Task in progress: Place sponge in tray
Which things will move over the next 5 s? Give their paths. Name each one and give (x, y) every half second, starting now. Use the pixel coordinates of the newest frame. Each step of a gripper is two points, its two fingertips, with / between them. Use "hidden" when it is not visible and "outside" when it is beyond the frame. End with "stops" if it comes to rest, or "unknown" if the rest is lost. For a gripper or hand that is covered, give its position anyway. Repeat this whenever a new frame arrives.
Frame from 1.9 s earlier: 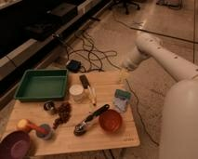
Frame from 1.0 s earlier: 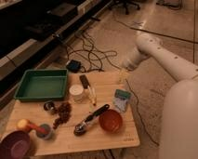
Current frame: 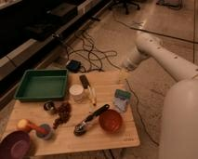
robot's right gripper: (119, 69)/(117, 84) (120, 75)/(118, 89) (125, 87)/(123, 99) (123, 90)/(120, 102) (124, 90)/(121, 102) (124, 90)/(121, 102) (124, 90)/(121, 102) (124, 87)/(122, 98) (125, 85)/(122, 97) (125, 87)/(123, 99) (125, 88)/(122, 100)

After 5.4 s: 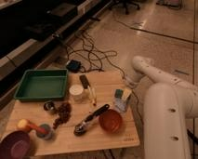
green sponge: (123, 94) (122, 94) (122, 94) (121, 93) (120, 80) (111, 76) (95, 81) (82, 86) (80, 86) (78, 85) (78, 85)
robot's right gripper: (125, 89)/(122, 101) (124, 90)/(122, 101) (122, 93)/(121, 99) (121, 93)/(121, 96) (121, 81)/(120, 84) (110, 74)/(110, 78) (95, 83)/(95, 88) (83, 86)/(84, 92) (82, 86)/(84, 91) (79, 85)/(81, 90) (80, 85)/(81, 90)

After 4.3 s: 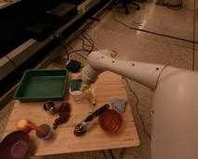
green sponge: (78, 85) (78, 85) (78, 85) (78, 85) (78, 85) (78, 85) (77, 85) (72, 88) (64, 91) stops
robot's right gripper: (80, 85)/(81, 90) (79, 85)/(81, 90) (79, 85)/(81, 90) (79, 85)/(81, 90) (79, 85)/(81, 90) (79, 85)/(81, 90) (79, 85)/(81, 90) (75, 86)/(78, 90) (66, 87)/(70, 91) stops

